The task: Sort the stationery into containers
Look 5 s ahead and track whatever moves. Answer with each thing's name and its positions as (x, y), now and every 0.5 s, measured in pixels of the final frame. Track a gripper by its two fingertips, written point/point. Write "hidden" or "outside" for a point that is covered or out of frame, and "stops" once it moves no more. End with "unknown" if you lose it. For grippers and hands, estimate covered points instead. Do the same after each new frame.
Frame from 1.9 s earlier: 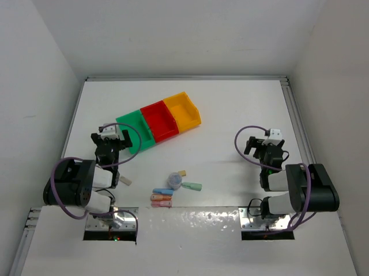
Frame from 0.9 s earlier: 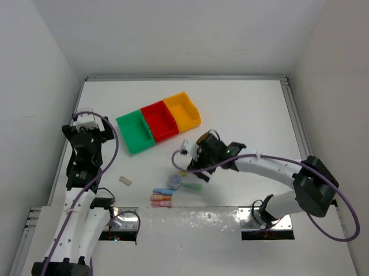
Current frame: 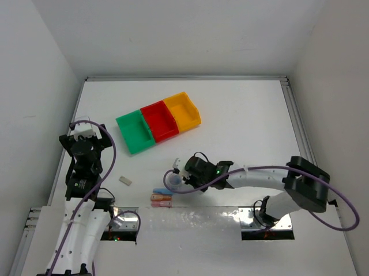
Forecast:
green highlighter: hidden hidden (182, 107) (181, 114) (180, 118) hidden (179, 118) (179, 118) (179, 118) (179, 118) hidden
robot's left gripper: (76, 137)/(101, 131) (85, 136)/(109, 131) (87, 140)/(110, 135) (86, 137)/(109, 133) (87, 134)/(110, 131) (87, 130)/(111, 128) (85, 131)/(110, 128) (85, 131)/(109, 129) (83, 131)/(108, 129) (81, 136)/(105, 131) (81, 137)/(105, 132)
robot's right gripper: (196, 185)/(196, 183) (186, 104)/(188, 102) (181, 106)/(183, 104) (180, 114)/(182, 113) (175, 115)/(184, 111) (175, 135)/(185, 120) (173, 188)/(177, 168) (173, 186)/(177, 172) (173, 181)/(175, 168) (151, 107)/(160, 97) (152, 122)/(160, 114)

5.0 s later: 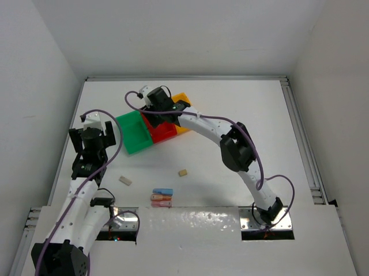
long grey eraser: (125, 181) (125, 181) (125, 181) (125, 181) (125, 181) hidden hidden hidden hidden (131, 128) (133, 131)
robot's left gripper: (81, 137)/(105, 132) (81, 138)/(105, 133) (82, 138)/(105, 134) (82, 137)/(106, 133) (116, 147)/(122, 164) (128, 168)/(121, 185) (131, 172)/(125, 183) (127, 180)/(126, 181) (137, 148)/(138, 150) (130, 124)/(133, 123) (130, 127)/(133, 126)
robot's right gripper: (152, 122)/(160, 114) (155, 125)/(164, 118) (155, 127)/(165, 119) (151, 122)/(163, 113) (168, 148)/(177, 133) (182, 164)/(191, 150) (187, 165)/(197, 151) (193, 161)/(204, 147) (196, 156)/(209, 145) (199, 151)/(213, 142) (203, 153)/(218, 144)

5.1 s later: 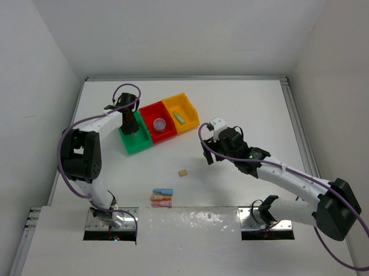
small tan eraser: (183, 172) (183, 172) (183, 172) (183, 172) (183, 172) hidden hidden hidden (149, 133) (131, 126) (136, 135)
robot's left gripper: (132, 132)/(134, 131) (132, 134)/(137, 132) (135, 112)/(141, 109) (179, 131)/(187, 147) (186, 158)/(186, 174) (184, 163)/(186, 176) (186, 173)/(187, 174) (175, 145)/(177, 147) (127, 110)/(130, 110) (129, 126)/(132, 125) (135, 134)/(138, 133)
robot's right gripper: (204, 153)/(219, 145) (205, 153)/(220, 144) (204, 154)/(218, 144) (210, 157)/(226, 149) (219, 159)/(235, 152) (225, 158)/(243, 152) (227, 158)/(245, 153) (226, 155)/(244, 149) (222, 151)/(240, 145) stops

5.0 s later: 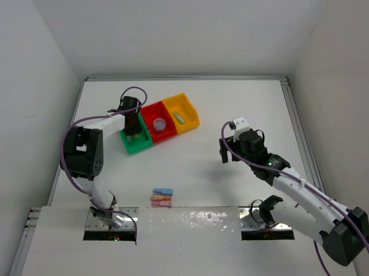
small tan eraser: (136, 135) (140, 136) (141, 136) (141, 136) (141, 136) (141, 136) (141, 136) (141, 136) (143, 135) stops
blue highlighter: (163, 191) (163, 191) (163, 191) (163, 191) hidden (167, 185) (177, 153) (183, 104) (185, 106) (188, 111) (189, 113)
robot's left gripper: (135, 133)/(138, 133) (133, 134)/(141, 132) (125, 122)/(141, 118) (108, 123)/(125, 121) (100, 124)/(117, 121) (88, 123)/(108, 118) (83, 124)/(103, 118) (80, 126)/(99, 119) (75, 127)/(94, 120) stops
robot's right gripper: (220, 151)/(238, 144) (213, 154)/(229, 145) (175, 178)/(183, 162) (163, 193)/(166, 181) (164, 190)/(168, 182) (161, 182)/(163, 179) (170, 166)/(172, 163) (179, 94)/(182, 92) (180, 108)/(182, 106) (176, 111)/(185, 106) (173, 107)/(179, 103)

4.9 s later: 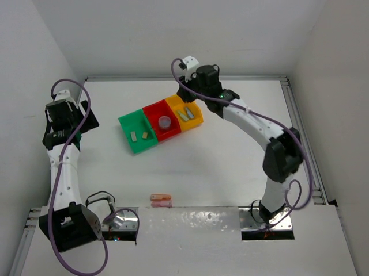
orange highlighter: (161, 197) hidden hidden hidden (174, 170) (189, 95) (184, 110) (184, 111) hidden (184, 111) (184, 111)
robot's right gripper: (177, 94)/(180, 92) (157, 198)/(159, 185) (157, 196)/(160, 188) (158, 194)/(160, 190) (169, 173)/(171, 170) (187, 91)/(190, 89) (181, 107)/(184, 106) (180, 110)/(186, 107) (183, 90)/(185, 89) (162, 202)/(165, 188) (161, 205)/(164, 197)

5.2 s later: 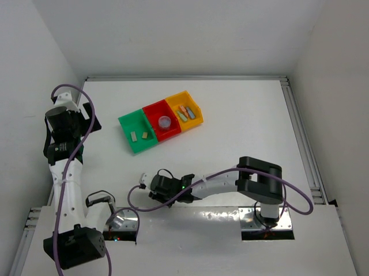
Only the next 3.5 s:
pink highlighter: hidden hidden (174, 98) hidden hidden (183, 113) stops
robot's left gripper: (75, 124)/(96, 118) (77, 127)/(98, 120) (83, 133)/(103, 129) (81, 136)/(101, 132) (79, 137)/(99, 132) (78, 134)/(98, 129) (84, 129)/(104, 126) (90, 126)/(110, 125)
robot's right gripper: (163, 200)/(164, 195) (166, 188)/(168, 184) (169, 117)/(173, 114) (182, 107)/(185, 105) (179, 111)/(187, 107) (190, 78)/(209, 74) (252, 126)/(270, 134) (255, 132)/(274, 140)

